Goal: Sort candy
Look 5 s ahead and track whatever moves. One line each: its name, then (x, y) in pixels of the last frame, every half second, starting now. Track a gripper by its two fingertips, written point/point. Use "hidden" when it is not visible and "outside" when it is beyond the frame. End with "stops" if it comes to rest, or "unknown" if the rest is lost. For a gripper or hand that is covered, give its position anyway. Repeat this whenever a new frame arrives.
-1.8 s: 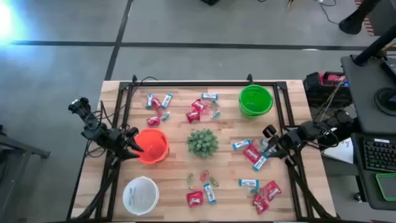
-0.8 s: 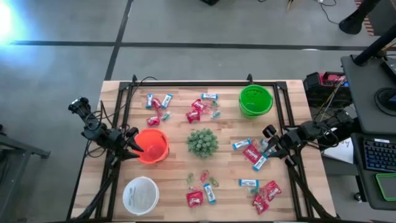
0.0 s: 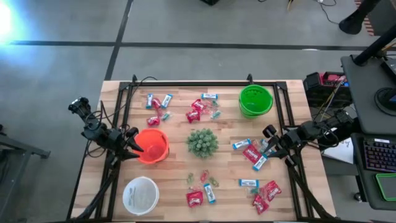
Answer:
robot's left gripper: (143, 153)/(140, 157) (143, 153)/(140, 157) (143, 153)/(140, 157) (143, 153)/(140, 157) (143, 149)/(141, 154) (142, 143)/(140, 148) (141, 140)/(139, 145) (142, 137)/(140, 141) (144, 130)/(142, 134) stops
robot's right gripper: (262, 159)/(260, 155) (262, 158)/(260, 155) (261, 156)/(258, 152) (256, 147)/(255, 144) (253, 134)/(252, 132) stops

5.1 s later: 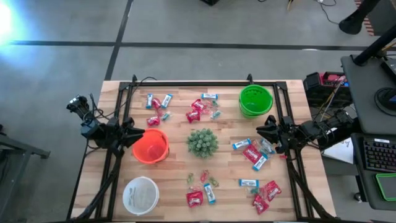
robot's left gripper: (145, 132)/(143, 135) (147, 128)/(146, 131) (149, 133)/(147, 135) (145, 125)/(144, 129) (147, 117)/(149, 121) (144, 112)/(147, 116) (131, 96)/(134, 100) (127, 90)/(131, 96) (132, 96)/(135, 101) stops
robot's right gripper: (253, 134)/(252, 132) (253, 134)/(252, 132) (253, 134)/(252, 132) (254, 132)/(253, 130) (253, 127)/(253, 124) (253, 121)/(254, 118) (248, 109)/(251, 106) (243, 112)/(245, 109) (238, 117)/(240, 114) (237, 125)/(238, 122) (235, 126)/(236, 122)

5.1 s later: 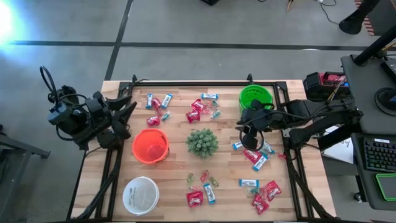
robot's left gripper: (132, 97)/(136, 102) (127, 90)/(131, 95) (127, 90)/(131, 95) (129, 92)/(133, 97) (128, 90)/(132, 96) (128, 90)/(132, 95) (130, 92)/(134, 97) (130, 92)/(134, 98) (129, 91)/(133, 97) (128, 90)/(132, 95) (129, 93)/(135, 100)
robot's right gripper: (235, 129)/(236, 125) (235, 131)/(236, 128) (236, 128)/(236, 124) (232, 130)/(233, 126) (233, 138)/(233, 134) (235, 136)/(235, 132) (233, 136)/(233, 132) (231, 137)/(231, 133) (233, 145)/(233, 142) (239, 148)/(238, 145) (243, 154)/(243, 151)

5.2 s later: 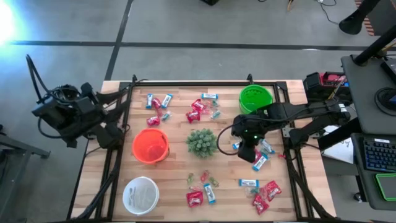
robot's left gripper: (126, 92)/(130, 99) (118, 84)/(122, 91) (119, 86)/(123, 92) (124, 94)/(128, 101) (126, 96)/(130, 104) (130, 102)/(135, 110) (145, 123)/(149, 131) (161, 148)/(162, 156) (155, 151)/(153, 158) (153, 149)/(152, 158) (165, 165)/(165, 173)
robot's right gripper: (238, 153)/(239, 151) (235, 161)/(235, 158) (232, 155)/(232, 152) (231, 154)/(232, 152) (230, 154)/(231, 152) (230, 154)/(231, 152) (228, 154)/(229, 152) (226, 154)/(227, 152) stops

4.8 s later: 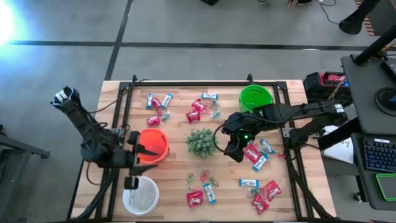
robot's left gripper: (160, 157)/(159, 166) (171, 171)/(170, 180) (161, 163)/(159, 171) (144, 171)/(139, 178) (135, 161)/(130, 167) (119, 142)/(113, 148) (111, 135)/(104, 141) stops
robot's right gripper: (224, 154)/(225, 152) (224, 154)/(225, 152) (223, 154)/(224, 151) (221, 154)/(221, 151) (220, 154)/(221, 151) (219, 154)/(220, 151) (219, 154)/(220, 151) (218, 152)/(219, 149) (215, 138)/(216, 136) (212, 130)/(214, 128) (211, 126)/(213, 124)

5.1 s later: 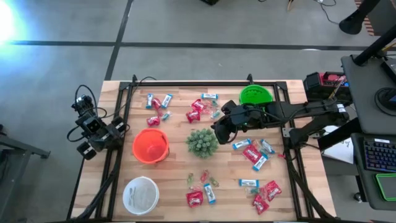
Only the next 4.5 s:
robot's right gripper: (211, 127)/(213, 124) (211, 126)/(214, 122) (208, 126)/(217, 118) (209, 123)/(216, 118) (213, 121)/(213, 120) (212, 121)/(214, 119) (211, 119)/(214, 116) (209, 124)/(211, 121) (208, 122)/(209, 122) (207, 120)/(207, 120)

